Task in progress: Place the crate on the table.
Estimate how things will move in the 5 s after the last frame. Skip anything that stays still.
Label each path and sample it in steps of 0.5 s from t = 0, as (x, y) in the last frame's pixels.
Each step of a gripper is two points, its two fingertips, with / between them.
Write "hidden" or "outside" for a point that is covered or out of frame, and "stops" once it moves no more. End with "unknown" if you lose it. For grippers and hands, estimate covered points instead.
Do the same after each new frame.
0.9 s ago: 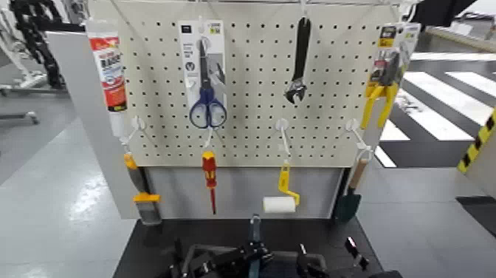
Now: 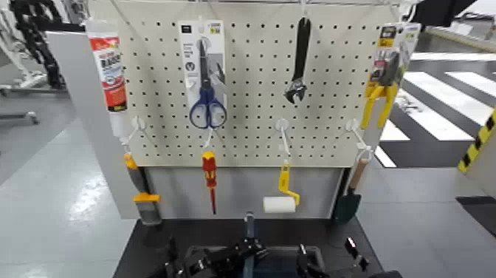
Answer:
dark blue crate with handle: (250, 275) (243, 273) (238, 271) (236, 269) (235, 267) (238, 265) stops
left gripper: (257, 243)/(265, 252) (250, 239)/(257, 249) (244, 234)/(251, 243) (242, 230)/(248, 238) (241, 227)/(247, 235) (244, 225)/(249, 233) (245, 225)/(250, 233) (240, 229)/(250, 238) (237, 226)/(244, 236) (235, 217)/(236, 229) (216, 211)/(219, 222)

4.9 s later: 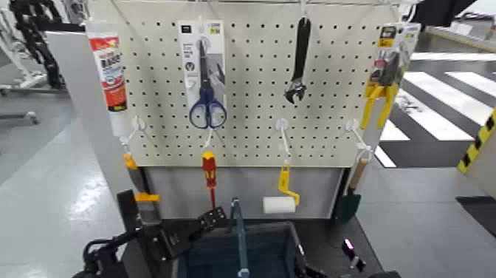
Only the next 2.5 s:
left gripper: (221, 211)/(224, 222) (198, 209)/(197, 221) (156, 215)/(188, 216) (147, 219)/(186, 222) (137, 223)/(183, 227) (132, 226)/(181, 231)

